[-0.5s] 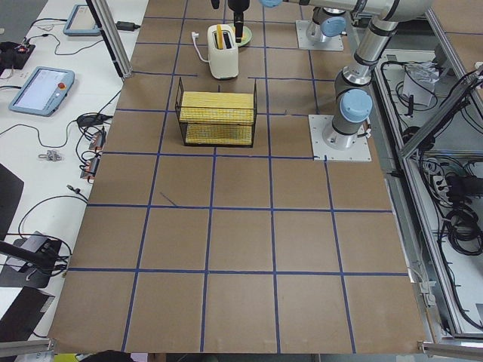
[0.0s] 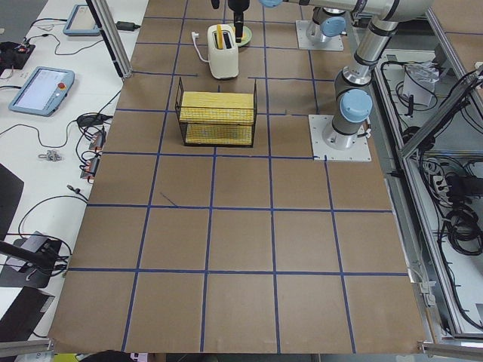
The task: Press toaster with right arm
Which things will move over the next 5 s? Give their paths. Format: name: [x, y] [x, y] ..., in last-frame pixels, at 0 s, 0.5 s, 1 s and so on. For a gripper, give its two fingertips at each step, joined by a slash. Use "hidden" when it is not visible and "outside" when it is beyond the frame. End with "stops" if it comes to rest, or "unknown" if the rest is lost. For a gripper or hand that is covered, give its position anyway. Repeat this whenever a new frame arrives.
left gripper: outside outside outside outside [201, 2]/[203, 2] [203, 8]/[205, 8] [205, 13]/[208, 14] [208, 17]/[211, 18] [211, 20]/[214, 21] [213, 22]/[216, 23] [215, 24]/[217, 25]

